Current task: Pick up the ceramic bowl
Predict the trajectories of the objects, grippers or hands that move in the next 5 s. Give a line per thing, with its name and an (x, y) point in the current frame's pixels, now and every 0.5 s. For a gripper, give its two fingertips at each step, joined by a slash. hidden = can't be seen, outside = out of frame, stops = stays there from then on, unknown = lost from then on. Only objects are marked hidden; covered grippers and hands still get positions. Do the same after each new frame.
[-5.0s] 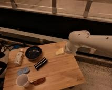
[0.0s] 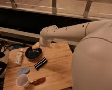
robot's right gripper: (34, 50)/(50, 48) (35, 52)/(50, 50) (35, 53)/(49, 52) (31, 52)/(46, 50) (31, 53)/(46, 51) (31, 53)/(45, 51) (32, 54)/(45, 53) (31, 55)/(44, 54) (31, 56)/(44, 54) (31, 55)/(44, 54) (31, 56)/(43, 54)

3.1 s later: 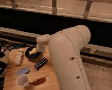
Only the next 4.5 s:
black ceramic bowl: (34, 54) (34, 54) (34, 54) (34, 54) (33, 54) (32, 54) (30, 55) (31, 55) (31, 53) (31, 52)
robot's right gripper: (31, 55)/(45, 53) (30, 56)/(44, 54) (31, 56)/(44, 54) (31, 55)/(44, 54) (31, 56)/(43, 54) (35, 57)/(40, 56) (37, 56)/(39, 56) (38, 51)/(40, 51) (38, 50)/(40, 50) (38, 49)/(41, 49)

